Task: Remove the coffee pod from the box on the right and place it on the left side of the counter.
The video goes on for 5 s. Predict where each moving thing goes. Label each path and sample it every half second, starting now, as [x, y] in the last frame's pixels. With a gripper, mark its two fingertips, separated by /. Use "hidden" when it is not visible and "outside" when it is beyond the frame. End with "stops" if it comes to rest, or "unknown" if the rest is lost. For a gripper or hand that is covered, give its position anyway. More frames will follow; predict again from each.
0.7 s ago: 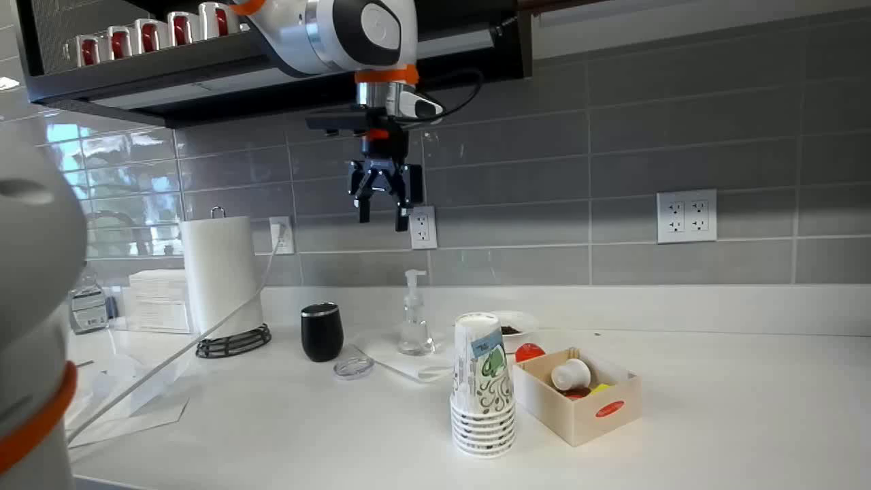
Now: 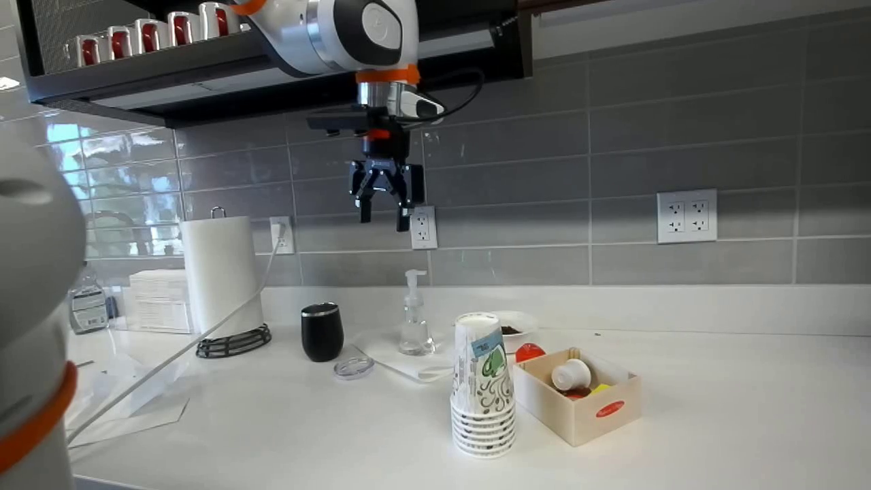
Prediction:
gripper: [403, 231]/[367, 224] [463, 224]/[422, 223] [556, 232]/[503, 233] [592, 303]/[536, 292] [586, 353]/[535, 335] [594, 362]/[545, 344] [605, 376]/[555, 356] [604, 388]/[554, 367] [601, 389]/[561, 372] [592, 384]/[571, 375] [592, 378]/[572, 370]

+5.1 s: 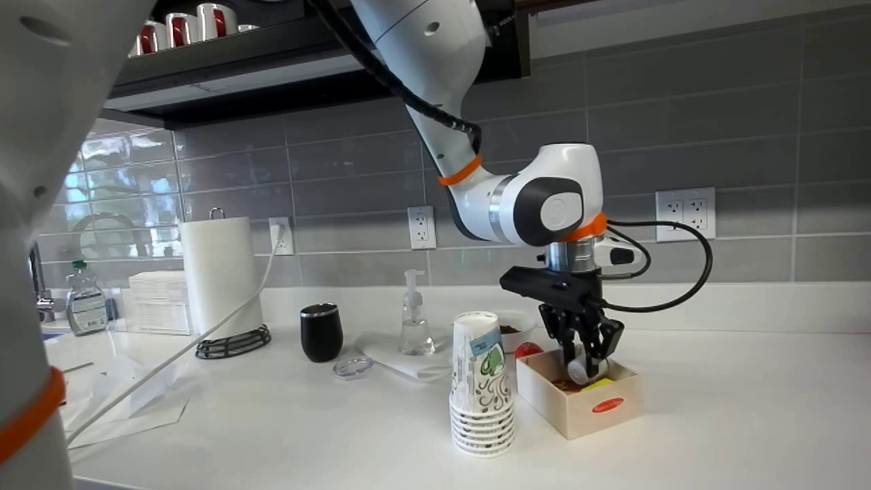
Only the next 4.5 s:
white coffee pod: [587, 367] [579, 346] [556, 324] [531, 308] [493, 318] [432, 324] [372, 331] [324, 347] [308, 373] [308, 380]
gripper: [592, 373]/[572, 365] [585, 349]/[565, 342] [556, 309]/[536, 306] [541, 314]/[523, 311] [498, 322]/[481, 319] [444, 314]/[426, 312] [377, 318]/[359, 316] [324, 349]/[305, 345] [315, 383]/[295, 380] [317, 380]/[296, 376]

